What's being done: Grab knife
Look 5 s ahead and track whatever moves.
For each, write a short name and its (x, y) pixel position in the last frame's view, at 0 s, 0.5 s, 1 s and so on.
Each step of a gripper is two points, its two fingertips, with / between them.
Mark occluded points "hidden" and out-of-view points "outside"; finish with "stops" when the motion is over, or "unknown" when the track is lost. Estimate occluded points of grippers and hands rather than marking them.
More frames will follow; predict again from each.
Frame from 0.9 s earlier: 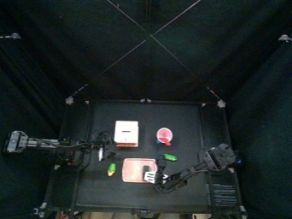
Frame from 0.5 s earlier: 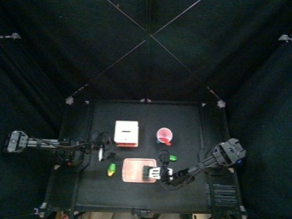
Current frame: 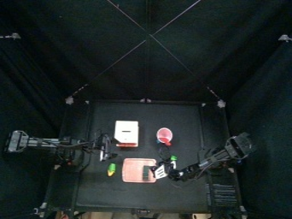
right gripper: (150, 169)/(156, 164) (156, 160)/(161, 154) (160, 149)/(167, 143) (161, 144)/(170, 136) (160, 144)/(169, 135) (160, 148)/(167, 137) (161, 148)/(166, 138) (162, 148)/(166, 138) (162, 147)/(166, 139) (163, 146)/(165, 140) (163, 144)/(165, 141)

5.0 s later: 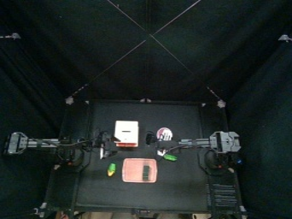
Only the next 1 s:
right gripper: (163, 144)/(165, 141) (163, 140)/(165, 137) (164, 136)/(165, 134)

